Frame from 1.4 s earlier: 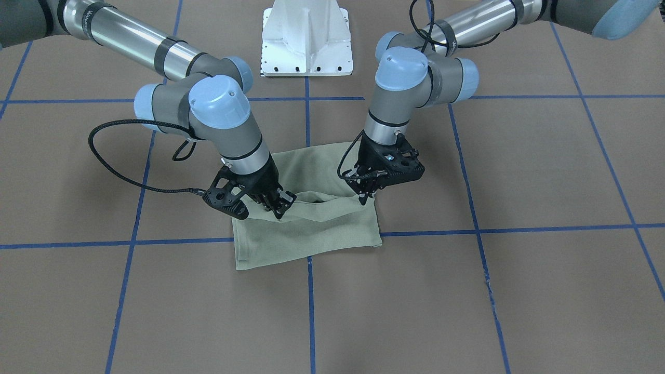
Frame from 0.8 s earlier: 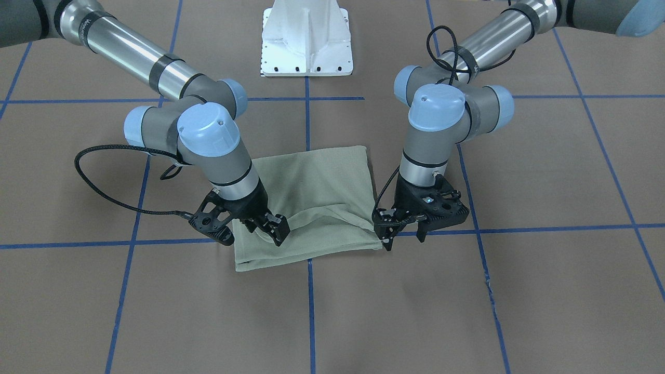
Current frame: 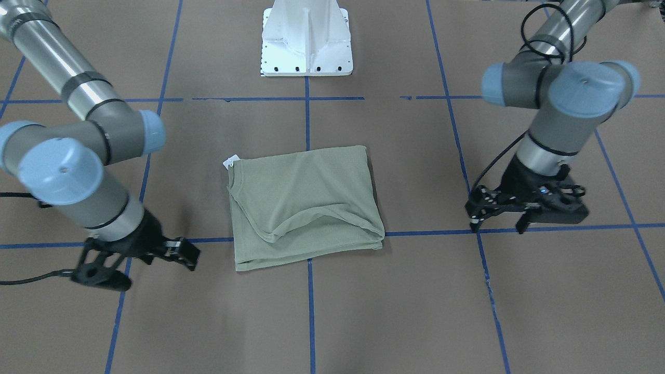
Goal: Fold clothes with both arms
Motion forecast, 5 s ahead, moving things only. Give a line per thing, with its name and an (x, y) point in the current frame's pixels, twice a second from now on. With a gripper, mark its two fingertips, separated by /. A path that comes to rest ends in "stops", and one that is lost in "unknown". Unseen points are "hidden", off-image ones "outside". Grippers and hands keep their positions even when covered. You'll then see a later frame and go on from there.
robot's left gripper: (522, 231)/(479, 229) outside/(614, 207) outside outside outside outside outside outside outside outside outside
robot's right gripper: (189, 268)/(149, 263) (38, 262)/outside outside outside outside outside outside outside outside stops

